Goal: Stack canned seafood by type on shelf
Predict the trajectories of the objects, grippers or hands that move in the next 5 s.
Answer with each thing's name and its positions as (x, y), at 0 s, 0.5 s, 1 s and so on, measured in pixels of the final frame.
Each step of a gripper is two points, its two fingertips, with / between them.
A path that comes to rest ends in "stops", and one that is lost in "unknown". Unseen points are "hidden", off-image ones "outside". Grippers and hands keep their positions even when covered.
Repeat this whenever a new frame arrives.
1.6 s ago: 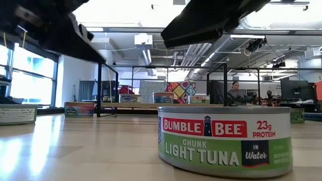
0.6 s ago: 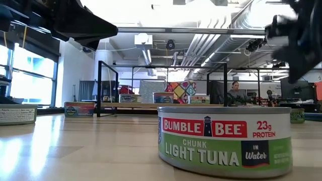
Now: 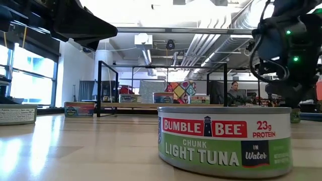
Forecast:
green tuna can: (290, 116) hidden hidden hidden (125, 115) (125, 115) (125, 115) (122, 115) (122, 115) (124, 115) (127, 115)
robot's left gripper: (116, 33)/(116, 33) (118, 32)/(118, 32) (105, 57)/(105, 57) (104, 61)/(104, 61) (103, 77)/(101, 75) (107, 109)/(105, 112) (113, 110)/(112, 116) (110, 111)/(104, 117) (100, 114)/(93, 122) (117, 104)/(116, 108) (128, 110)/(128, 116)
robot's right gripper: (291, 112)/(291, 112) (248, 112)/(248, 112) (175, 117)/(175, 117) (123, 86)/(123, 86) (167, 100)/(170, 99) (146, 113)/(154, 111) (139, 115)/(145, 115) (135, 112)/(143, 113) (135, 112)/(143, 113) (137, 113)/(145, 114) (133, 124)/(142, 124)

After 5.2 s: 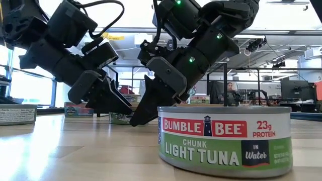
green tuna can: (129, 115) (130, 115) (127, 115) (127, 115) (128, 115) (129, 115) (132, 115) (138, 115) stops
robot's left gripper: (128, 111)/(127, 119) (130, 112)/(127, 117) (116, 96)/(112, 102) (103, 117)/(103, 121) (102, 119)/(104, 122) (108, 117)/(108, 120) (120, 109)/(115, 114) (129, 118)/(128, 125) (132, 118)/(131, 124) (132, 117)/(132, 124) (134, 116)/(133, 121)
robot's right gripper: (132, 124)/(141, 123) (132, 124)/(141, 124) (134, 126)/(142, 125) (133, 125)/(142, 124) (133, 125)/(142, 124) (133, 125)/(142, 124) (134, 125)/(142, 125) (134, 126)/(143, 125) (153, 119)/(158, 122) (154, 123)/(161, 121) (151, 127)/(159, 124)

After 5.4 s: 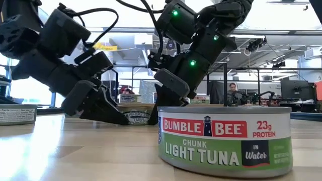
green tuna can: (136, 115) (130, 115) (126, 105) (129, 114) (120, 114) (120, 115) (120, 115) (120, 115) (119, 115) (120, 108) (125, 84)
robot's left gripper: (126, 117)/(125, 123) (119, 117)/(118, 124) (112, 99)/(112, 101) (108, 107)/(106, 110) (112, 109)/(109, 115) (112, 117)/(108, 122) (108, 120)/(102, 125) (103, 121)/(96, 126) (105, 118)/(99, 122) (98, 124)/(93, 129) (91, 123)/(85, 127)
robot's right gripper: (152, 126)/(160, 123) (155, 128)/(162, 124) (150, 124)/(158, 122) (146, 120)/(154, 113) (129, 119)/(136, 115) (125, 121)/(133, 117) (127, 123)/(135, 120) (131, 126)/(140, 123) (115, 124)/(125, 120) (120, 109)/(132, 109) (123, 87)/(137, 90)

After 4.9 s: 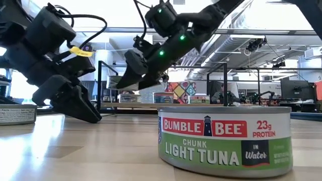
green tuna can: (124, 83) (132, 89) (127, 96) (128, 97) (128, 97) (126, 97) stops
robot's left gripper: (94, 125)/(89, 129) (93, 100)/(88, 101) (98, 90)/(94, 90) (97, 90)/(94, 91) (102, 86)/(104, 86) (105, 84)/(107, 85) (105, 83)/(106, 84) (90, 82)/(89, 82) (77, 47)/(75, 44) stops
robot's right gripper: (120, 87)/(134, 89) (126, 92)/(139, 95) (122, 100)/(135, 101) (124, 102)/(138, 103) (124, 101)/(138, 103) (124, 92)/(137, 94) (133, 93)/(145, 93) (128, 83)/(139, 83) (132, 91)/(134, 92) (132, 95)/(132, 95) (131, 81)/(131, 81)

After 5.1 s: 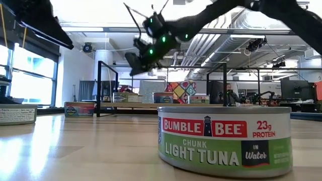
blue and pink Wild Planet can: hidden hidden hidden hidden hidden (90, 115) (90, 115) (94, 115) (109, 115) (116, 115) (117, 113)
robot's left gripper: (73, 47)/(72, 44) (50, 61)/(46, 58) (24, 91)/(22, 90) outside outside (95, 99)/(78, 99) (101, 62)/(87, 60) (58, 109)/(40, 108) (101, 119)/(96, 122) (103, 117)/(100, 120) (83, 104)/(77, 106)
robot's right gripper: (130, 74)/(130, 74) (117, 64)/(117, 64) (114, 40)/(114, 40) (117, 43)/(117, 43) (150, 11)/(150, 11) (175, 46)/(175, 46) (161, 89)/(164, 90) (122, 114)/(131, 112) (117, 119)/(129, 117) (121, 120)/(135, 117) (138, 121)/(148, 118)

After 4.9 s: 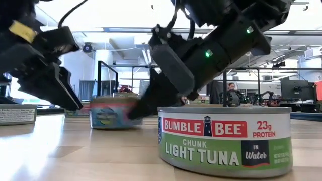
blue and pink Wild Planet can: (116, 113) (120, 114) (124, 114) (131, 107) (151, 81) (156, 88) (162, 95) stops
robot's left gripper: (82, 107)/(77, 109) (97, 108)/(92, 109) (112, 107)/(108, 108) (104, 107)/(100, 107) (96, 109)/(91, 111) (100, 104)/(96, 106) (107, 99)/(104, 97) (110, 100)/(108, 98) stops
robot's right gripper: (132, 117)/(143, 116) (134, 116)/(145, 117) (123, 109)/(136, 109) (125, 110)/(140, 110) (146, 82)/(160, 84) (155, 94)/(168, 95) (157, 97)/(170, 98) (161, 94)/(173, 95) (162, 94)/(173, 95) (165, 96)/(177, 97) (173, 94)/(182, 96)

